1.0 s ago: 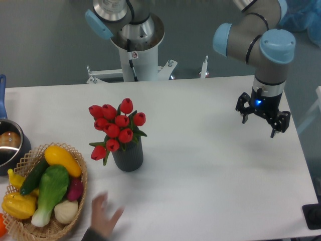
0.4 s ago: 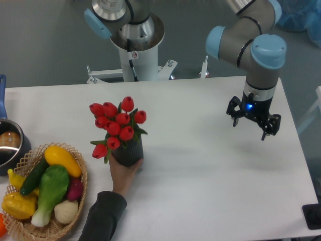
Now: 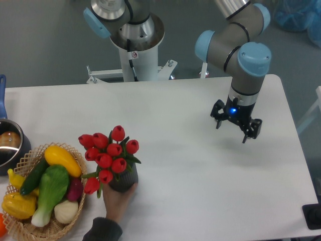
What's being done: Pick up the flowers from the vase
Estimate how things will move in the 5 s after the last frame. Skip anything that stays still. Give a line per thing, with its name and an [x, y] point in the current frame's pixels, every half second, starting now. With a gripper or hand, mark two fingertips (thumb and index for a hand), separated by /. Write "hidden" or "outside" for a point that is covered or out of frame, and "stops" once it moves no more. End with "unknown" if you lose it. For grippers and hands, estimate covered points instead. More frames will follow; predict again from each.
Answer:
red tulip bouquet: [108, 159] [106, 164] [106, 164] [106, 164] [106, 164] [105, 164] [104, 163] [103, 163] [102, 163] [108, 149] [117, 132]
human hand: [136, 184]/[104, 176] [111, 240]/[98, 225] outside outside outside outside outside outside outside outside outside
gripper: [240, 140]/[217, 127] [230, 146]/[206, 133] [210, 157]/[185, 142] [188, 163]/[163, 144] [159, 167]/[135, 143] [136, 172]/[115, 146] [118, 171]/[104, 152] [112, 162]/[112, 162] [110, 157]/[110, 157] [110, 147]/[110, 147] [118, 130]/[118, 130]

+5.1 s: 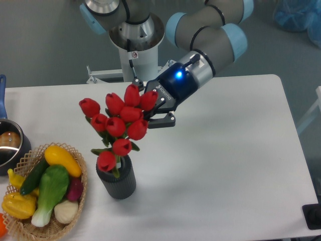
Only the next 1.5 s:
red tulip bouquet: [120, 128] [145, 111] [188, 110] [221, 144]
gripper: [121, 128]/[121, 128] [145, 113]/[145, 113] [190, 115]/[190, 115] [228, 140]/[228, 140]

